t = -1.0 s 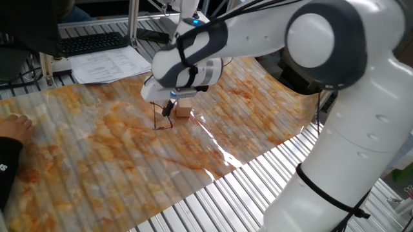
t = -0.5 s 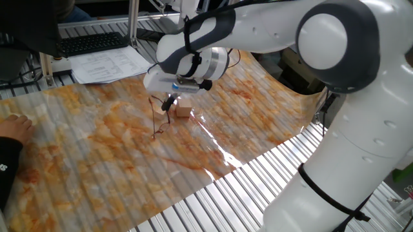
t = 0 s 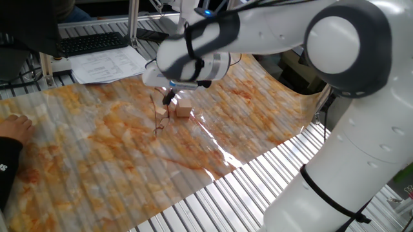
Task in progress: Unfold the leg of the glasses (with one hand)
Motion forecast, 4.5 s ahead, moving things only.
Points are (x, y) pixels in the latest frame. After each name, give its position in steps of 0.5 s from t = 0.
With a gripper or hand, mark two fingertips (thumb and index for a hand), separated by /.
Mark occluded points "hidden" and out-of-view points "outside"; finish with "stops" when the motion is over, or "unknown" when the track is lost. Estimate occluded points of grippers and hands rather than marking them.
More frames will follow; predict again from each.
dark-framed glasses: (160, 120) (161, 118) (162, 116) (164, 113) (165, 111) (160, 136) (159, 141) stops
human hand on the right: outside outside outside outside outside outside (66, 16)/(68, 23) (82, 21)/(83, 28) (100, 27)/(100, 35) (105, 30)/(106, 37)
gripper: (165, 105)/(165, 105) (168, 97)/(168, 97) (169, 97)/(169, 97) (169, 96)/(169, 96) (169, 96)/(169, 96) (169, 96)/(169, 96) (169, 96)/(169, 96) (181, 98)/(156, 95) (180, 98)/(156, 99) (181, 98)/(158, 103)

